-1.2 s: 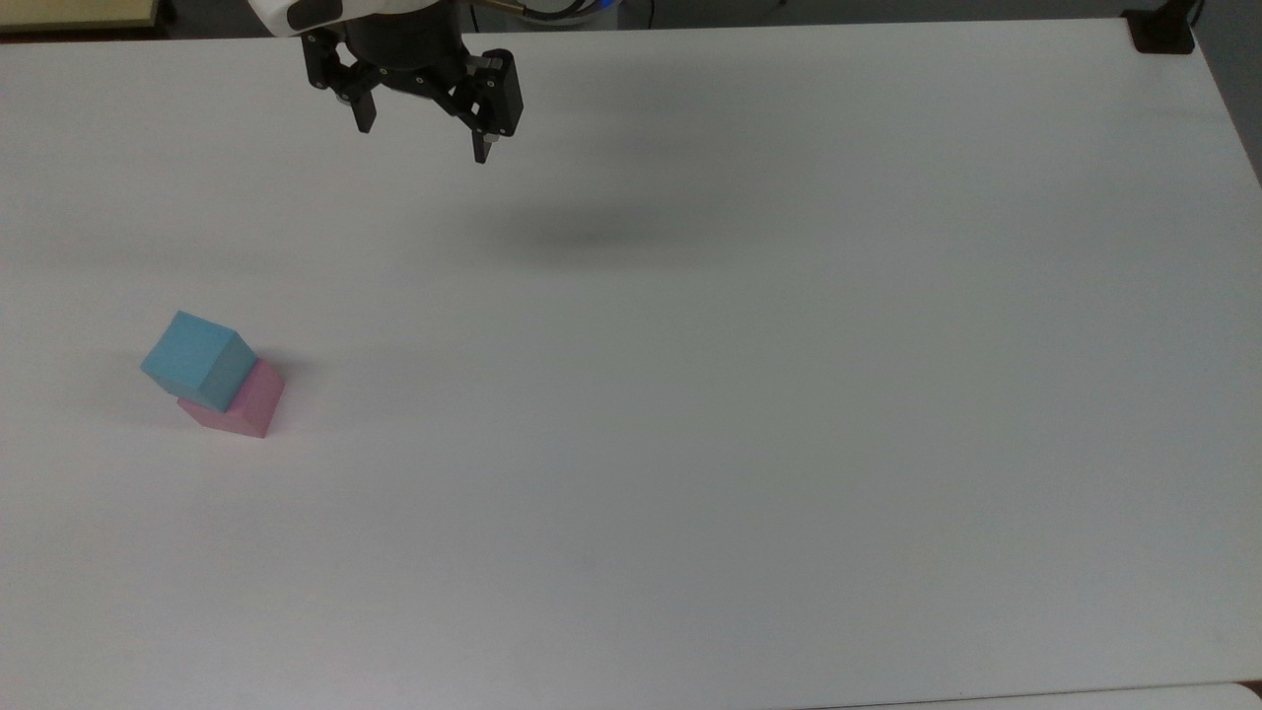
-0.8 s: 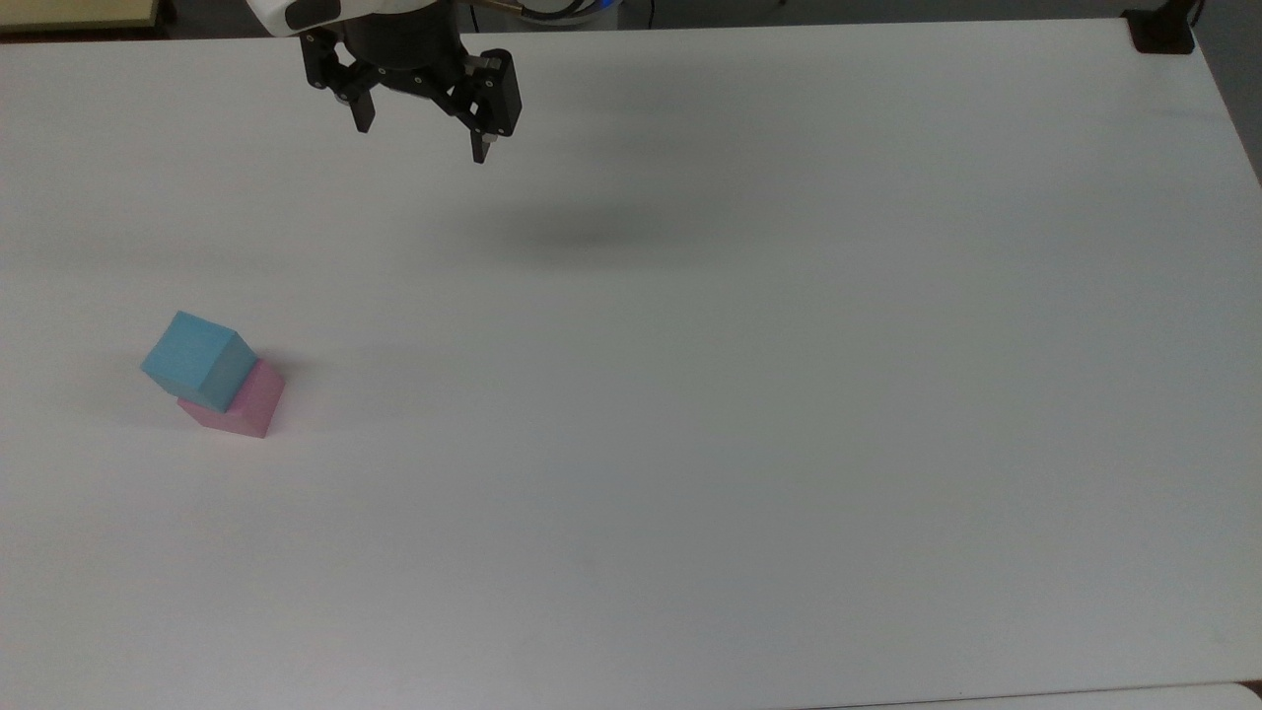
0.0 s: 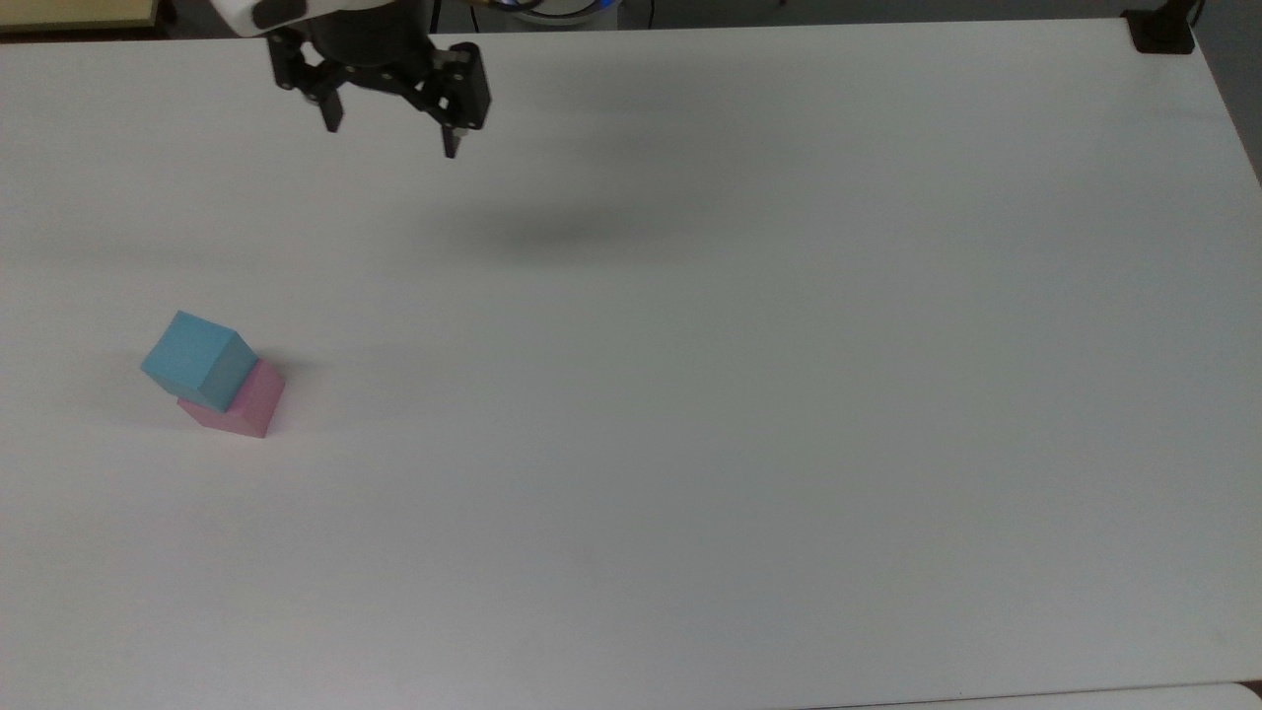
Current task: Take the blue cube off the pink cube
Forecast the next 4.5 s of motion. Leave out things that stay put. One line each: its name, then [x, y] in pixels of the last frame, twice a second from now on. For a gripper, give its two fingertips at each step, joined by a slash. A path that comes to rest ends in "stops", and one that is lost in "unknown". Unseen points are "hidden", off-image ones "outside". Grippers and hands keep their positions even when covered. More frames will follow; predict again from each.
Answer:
blue cube: [199, 361] [199, 361] [199, 361] [199, 361] [198, 361] [202, 361] [285, 384] [390, 414] [407, 417] [408, 416]
gripper: [334, 124]/[442, 146] [196, 193]/[299, 222] [128, 283]/[221, 318] [130, 313]/[219, 349] [140, 329]/[224, 362] [166, 347]/[217, 366] [291, 360]/[342, 373] [369, 404]/[426, 418] [374, 340]/[469, 362] [420, 159]/[524, 177]

